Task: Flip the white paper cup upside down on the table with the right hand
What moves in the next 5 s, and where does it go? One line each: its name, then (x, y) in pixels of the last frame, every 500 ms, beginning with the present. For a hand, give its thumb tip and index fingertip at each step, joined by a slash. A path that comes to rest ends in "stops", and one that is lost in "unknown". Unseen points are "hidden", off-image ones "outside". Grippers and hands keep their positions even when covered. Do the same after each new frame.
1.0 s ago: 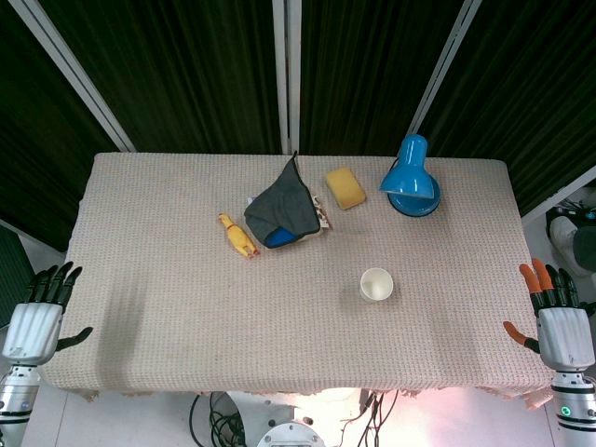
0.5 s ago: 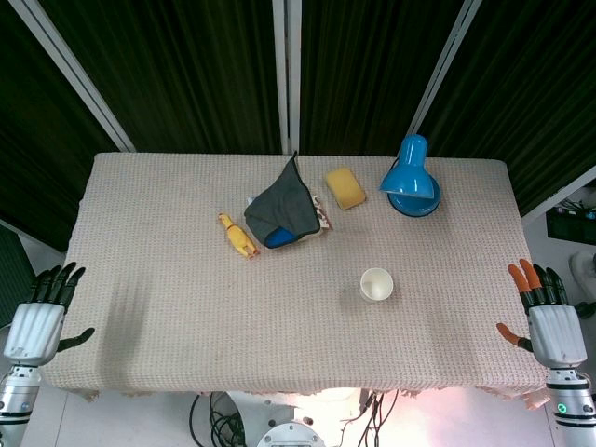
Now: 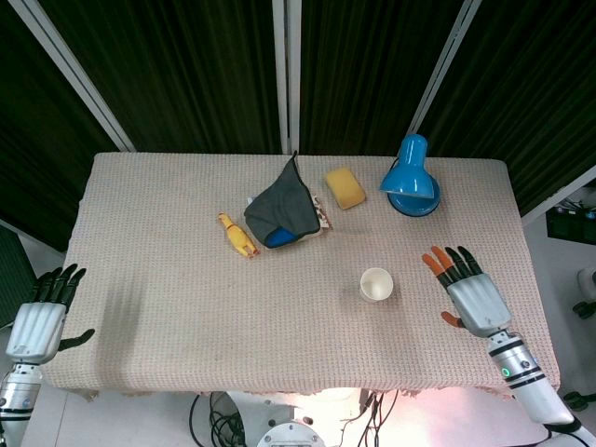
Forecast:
right robot hand: (442, 314)/(424, 255) (395, 303)/(366, 249) (383, 305)/(356, 259) (380, 300)/(361, 268) (379, 297)/(369, 270) (378, 297)/(375, 270) (380, 307)/(381, 253) (385, 310)/(376, 249) (381, 309)/(358, 253) (364, 313)/(343, 265) (366, 311)/(351, 274)

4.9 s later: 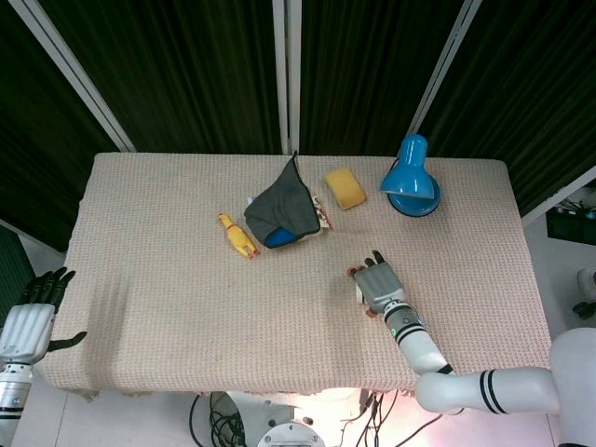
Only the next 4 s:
white paper cup: (377, 291) (374, 291) (360, 282) (364, 267) (367, 281) (367, 293) (370, 297) stops
left robot hand: (86, 332)/(74, 272) (86, 333)/(75, 272) (88, 333)/(76, 273) (94, 332)/(87, 272) (96, 332)/(88, 272) (96, 332)/(89, 272) (98, 332)/(91, 272) (97, 331)/(90, 271) (94, 329)/(87, 268)
right robot hand: (366, 312)/(349, 273) (366, 307)/(353, 276) (354, 298)/(344, 269) (354, 280)/(354, 248) (364, 291)/(366, 258) (362, 303)/(361, 272) (369, 309)/(369, 272) (397, 314)/(401, 255) (455, 317)/(461, 259)

